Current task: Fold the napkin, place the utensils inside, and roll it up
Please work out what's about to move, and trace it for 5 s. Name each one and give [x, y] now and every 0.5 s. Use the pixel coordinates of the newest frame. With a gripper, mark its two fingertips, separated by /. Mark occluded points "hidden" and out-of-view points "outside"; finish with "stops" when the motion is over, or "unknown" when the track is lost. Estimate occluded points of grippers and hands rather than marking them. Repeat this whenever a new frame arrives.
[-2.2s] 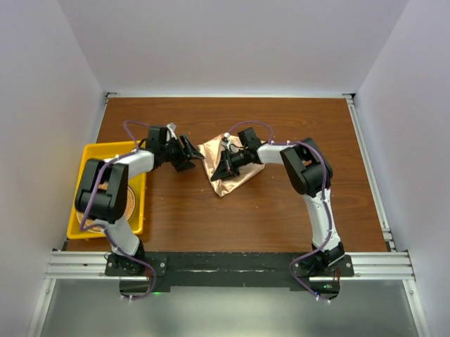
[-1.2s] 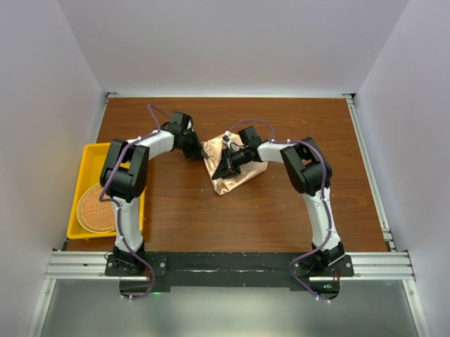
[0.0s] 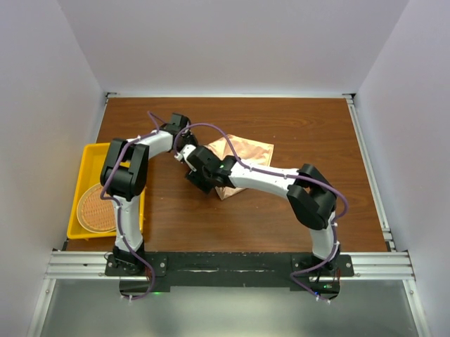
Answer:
peach satin napkin: [239, 164] [239, 167] [239, 168] [239, 168] [238, 168] [233, 167] [228, 168] [229, 168] [229, 169] [231, 168] [233, 167]
robot's left gripper: [208, 161]/[208, 161] [208, 163]/[208, 163] [208, 164]/[208, 164] [208, 165]/[208, 165] [208, 166]/[208, 166] [202, 164]/[208, 159] [193, 167]/[208, 157] [202, 173]/[211, 165] [208, 170]/[208, 170] [205, 159]/[205, 159] [213, 161]/[213, 161]
robot's right gripper: [205, 184]/[215, 170] [210, 183]/[218, 172] [207, 185]/[218, 170] [204, 185]/[216, 170] [212, 176]/[216, 172] [211, 172]/[212, 171] [209, 179]/[210, 180] [211, 178]/[211, 179] [212, 178]/[212, 179] stops

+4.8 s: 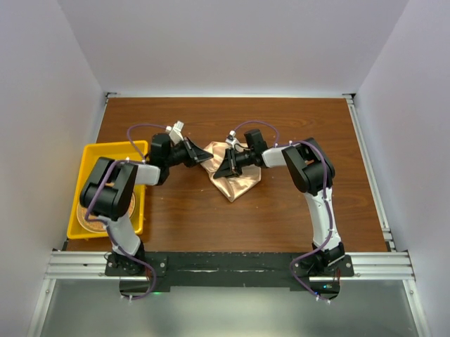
robot's left gripper: [212, 155]/[212, 155] [210, 164]/[210, 164] [209, 164]/[209, 164] [210, 164]/[210, 164] [210, 164]/[210, 164] [210, 163]/[210, 163] [210, 163]/[210, 163] [210, 164]/[210, 164] [203, 158]/[207, 156] [197, 142]/[198, 141] [216, 157]/[216, 157]
robot's right gripper: [215, 178]/[216, 178] [215, 177]/[216, 178] [216, 170]/[226, 172] [212, 191]/[225, 177] [226, 194]/[232, 188] [226, 193]/[238, 183] [209, 180]/[220, 166] [215, 181]/[219, 175] [211, 179]/[212, 177] stops

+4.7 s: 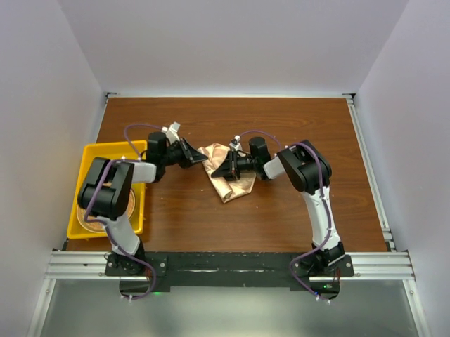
peach satin napkin: [229, 170] [231, 170] [234, 170] [238, 170] [238, 170] [237, 170] [233, 171] [226, 175] [228, 178] [230, 178] [232, 176]
robot's left gripper: [207, 157]/[207, 157] [216, 157]/[216, 157] [218, 157]/[218, 157] [217, 158]/[217, 158] [217, 158]/[217, 158] [217, 159]/[217, 159] [211, 161]/[211, 161] [190, 157]/[196, 153] [204, 169]/[204, 169] [213, 165]/[213, 165] [213, 165]/[213, 165]
robot's right gripper: [212, 176]/[213, 178] [214, 178]/[215, 179] [216, 179]/[218, 180] [219, 176]/[228, 177] [208, 168]/[223, 159] [212, 177]/[220, 170] [213, 177]/[216, 175] [206, 182]/[208, 181] [208, 186]/[210, 186] [211, 185]/[213, 186] [213, 180]/[224, 177]

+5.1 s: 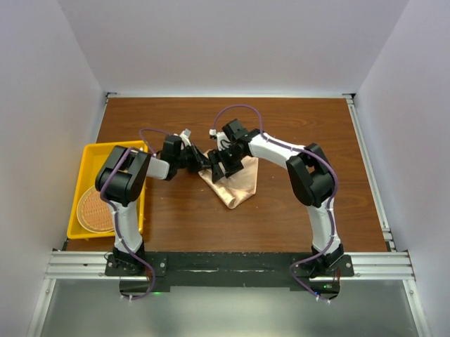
peach satin napkin: [232, 176] [232, 176] [232, 176] [231, 176] [231, 176] [227, 176] [227, 178] [229, 180] [231, 180] [230, 181] [229, 185]
robot's left gripper: [213, 164]/[213, 164] [214, 164]/[214, 164] [214, 163]/[214, 163] [215, 163]/[215, 163] [215, 163]/[215, 163] [205, 160]/[210, 156] [191, 172]/[201, 165] [198, 178]/[206, 169] [204, 174]/[206, 172] [204, 174]/[204, 174] [203, 178]/[203, 178]
robot's right gripper: [214, 181]/[226, 176] [208, 185]/[220, 172] [209, 184]/[218, 175] [207, 186]/[217, 175] [207, 188]/[216, 179] [208, 182]/[211, 181] [208, 187]/[210, 187] [210, 186]/[211, 187] [210, 185]/[212, 185] [209, 185]/[213, 184] [207, 189]/[221, 177]

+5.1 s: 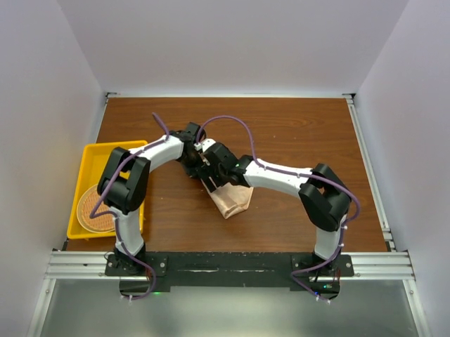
peach satin napkin: [229, 185] [230, 188] [231, 188] [231, 187] [228, 190] [226, 193] [230, 196] [230, 195] [230, 194] [229, 193] [227, 192]
robot's left gripper: [203, 179]/[203, 179] [203, 181]/[203, 181] [205, 181]/[205, 181] [204, 181]/[204, 181] [200, 183]/[205, 180] [188, 164]/[198, 158] [215, 179]/[216, 179] [220, 178]/[221, 178] [236, 182]/[236, 182] [234, 179]/[234, 179] [228, 174]/[231, 173]
robot's right gripper: [208, 185]/[223, 174] [209, 199]/[225, 186] [209, 195]/[222, 184] [207, 199]/[217, 190] [212, 197]/[214, 196] [213, 203]/[215, 203] [216, 205]/[216, 205] [218, 205]/[220, 204] [217, 203]/[219, 202] [221, 204]/[223, 203] [217, 203]/[218, 203]

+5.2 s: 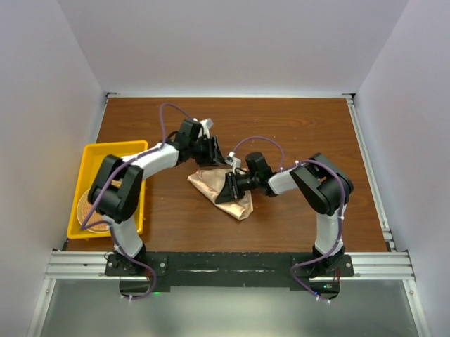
peach satin napkin: [226, 191] [228, 190] [229, 190] [227, 189] [230, 186] [233, 184] [234, 181] [235, 180] [233, 179] [226, 182] [225, 185]
robot's left gripper: [219, 165]/[225, 163] [213, 185]/[213, 185] [208, 180]/[210, 179] [211, 188]/[211, 188] [213, 184]/[213, 184] [216, 182]/[216, 182] [217, 178]/[217, 178] [219, 178]/[219, 178] [212, 177]/[213, 177] [195, 180]/[207, 170] [195, 186]/[205, 172]
robot's right gripper: [217, 203]/[218, 203] [217, 203]/[218, 202] [217, 202]/[218, 202] [218, 201]/[219, 201] [219, 199]/[221, 199] [223, 194]/[233, 192] [228, 199]/[243, 185] [224, 193]/[233, 181] [225, 186]/[226, 185] [216, 188]/[217, 188] [217, 192]/[217, 192]

